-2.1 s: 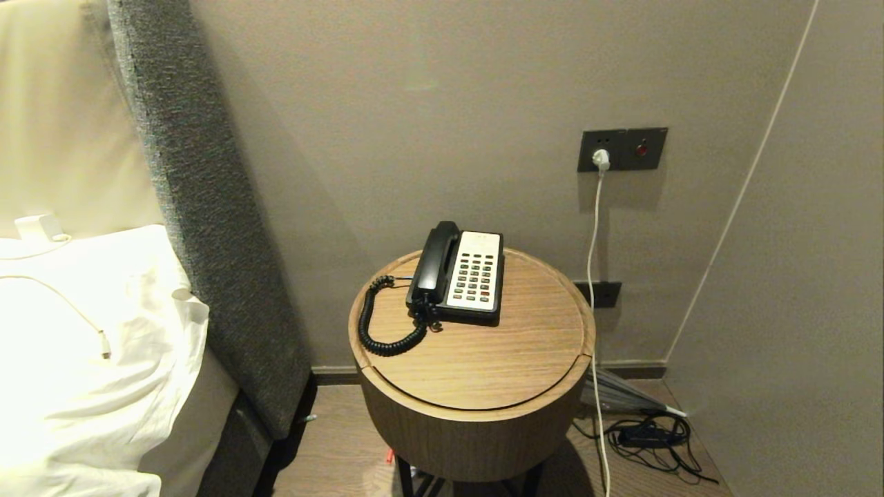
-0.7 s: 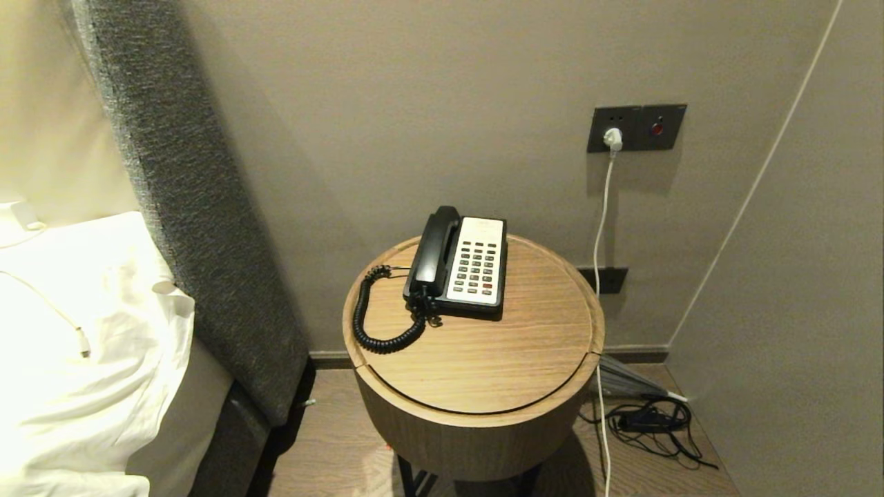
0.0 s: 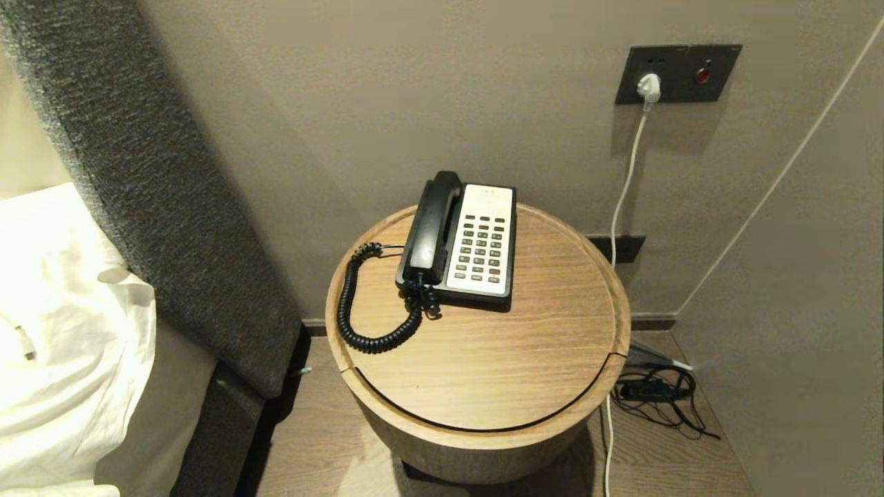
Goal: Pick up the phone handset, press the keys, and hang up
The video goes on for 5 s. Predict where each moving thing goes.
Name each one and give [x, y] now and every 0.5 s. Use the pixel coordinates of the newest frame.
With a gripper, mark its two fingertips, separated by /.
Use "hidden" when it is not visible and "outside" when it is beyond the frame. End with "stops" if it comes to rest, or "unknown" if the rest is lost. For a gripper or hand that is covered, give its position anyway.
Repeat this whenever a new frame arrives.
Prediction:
black phone handset: [432, 226] [431, 210] [430, 202] [430, 195] stops
robot's left gripper: outside outside outside outside outside outside [236, 174]/[239, 173] [338, 160]/[382, 166] [352, 160]/[431, 181] [378, 154]/[470, 174] [370, 180]/[462, 195]

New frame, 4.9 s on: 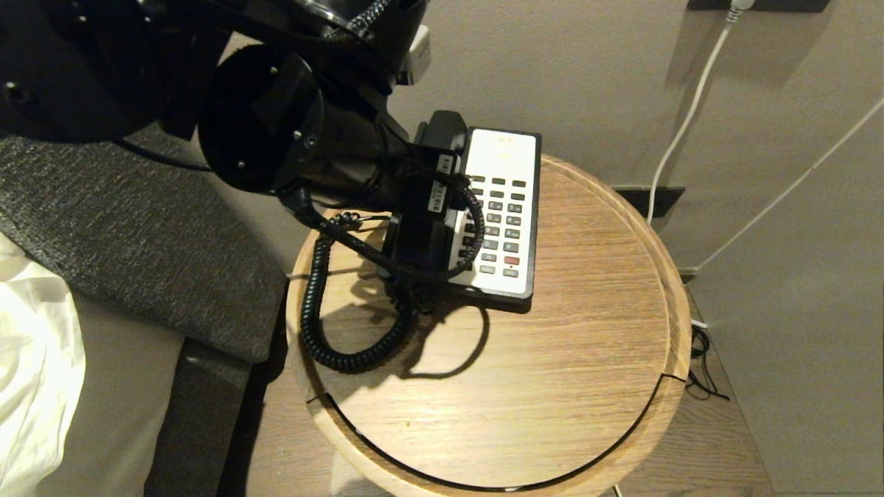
black phone handset: [430, 195] [430, 195] [428, 194] [422, 190] [403, 178] [350, 154] [99, 121] [14, 81] hidden hidden hidden
robot's left gripper: [372, 179]/[464, 196] [375, 182]/[467, 196] [400, 190]/[445, 197] [405, 190]/[440, 195] [386, 171]/[424, 175] [332, 141]/[376, 137] [90, 110]/[127, 79] outside outside outside outside

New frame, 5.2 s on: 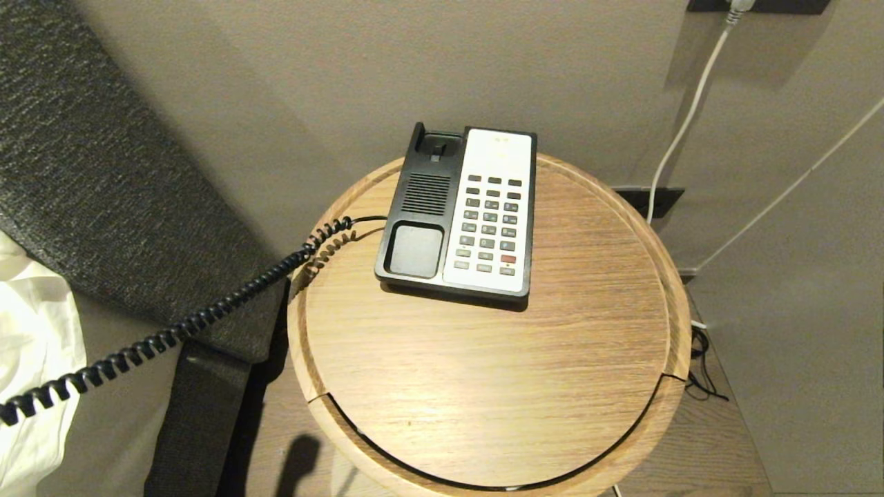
robot's right gripper: outside outside outside [636, 179]/[637, 179] [535, 173]/[536, 174] [522, 188]/[524, 188] [520, 201]/[521, 202] [510, 202]/[512, 202] [507, 206]/[509, 206] [507, 185]/[509, 185] [508, 207]/[510, 207]

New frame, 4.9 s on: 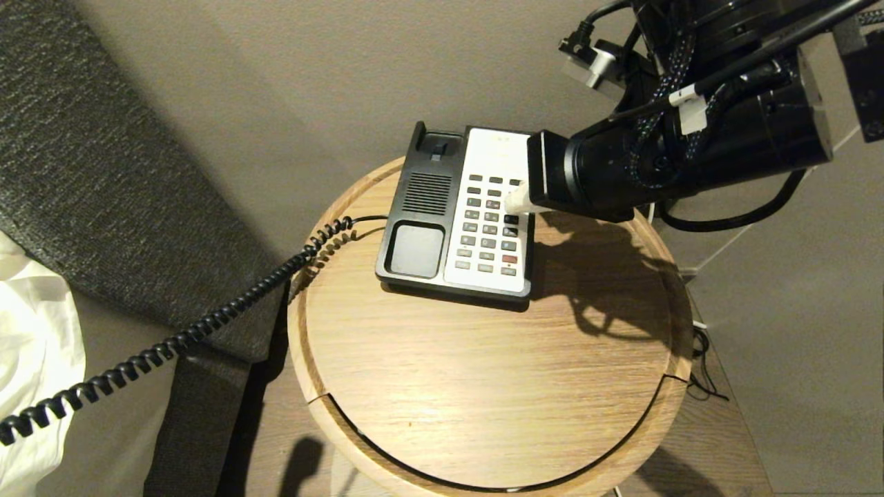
robot's right gripper: [508, 204]/[509, 204] [507, 212]/[509, 213] [503, 217]/[505, 217] [509, 220]/[511, 220] [505, 225]/[507, 225] [505, 249]/[507, 249] [514, 266]/[516, 266] [510, 267]/[512, 267] [511, 276]/[512, 276] [511, 268]/[513, 268] [516, 259]/[518, 258]

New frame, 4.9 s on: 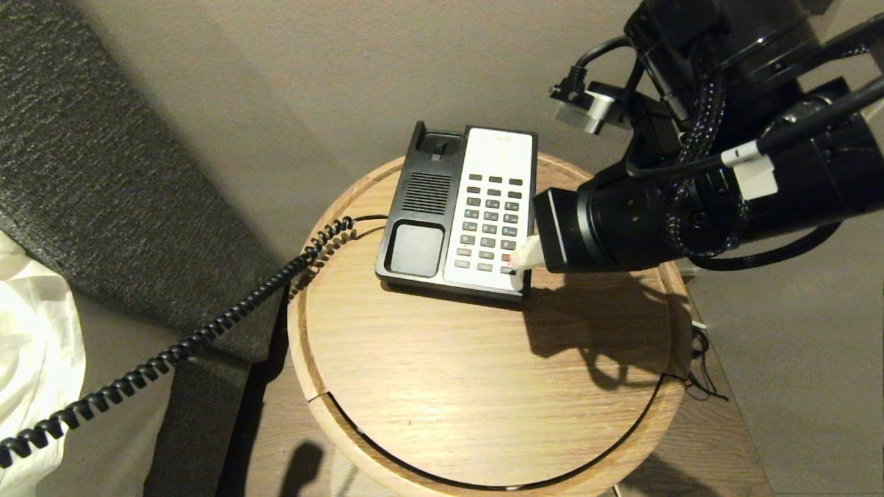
black phone handset: hidden hidden [79, 97] [280, 152] [338, 168] [397, 183] [426, 191] stops
robot's left gripper: outside outside outside [315, 132]/[367, 132] [409, 163]/[455, 165] [400, 167]/[440, 168] [409, 178]/[447, 179] [413, 187]/[451, 189] [411, 187]/[449, 189] [391, 194]/[460, 199] [374, 191]/[463, 198]
robot's right gripper: [515, 260]/[517, 260] [589, 214]/[591, 214] outside outside outside outside stops

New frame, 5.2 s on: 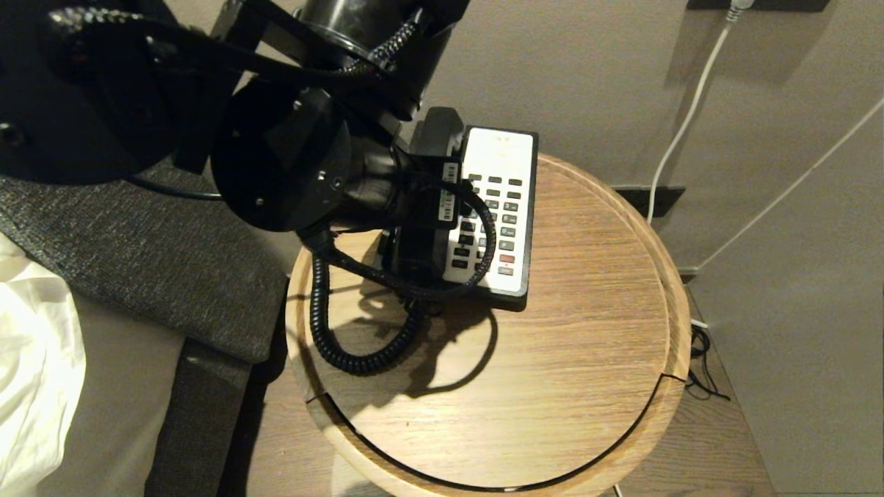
robot's left gripper: [369, 192]/[460, 199] [349, 197]/[443, 205] [365, 191]/[465, 198] [361, 170]/[435, 167] [81, 189]/[85, 188] outside outside outside outside outside outside
robot's right gripper: outside outside outside outside outside [699, 177]/[701, 178] [549, 206]/[551, 206] [517, 237]/[519, 237] [510, 253]/[512, 253] [510, 264]/[512, 264] [508, 265]/[510, 265]

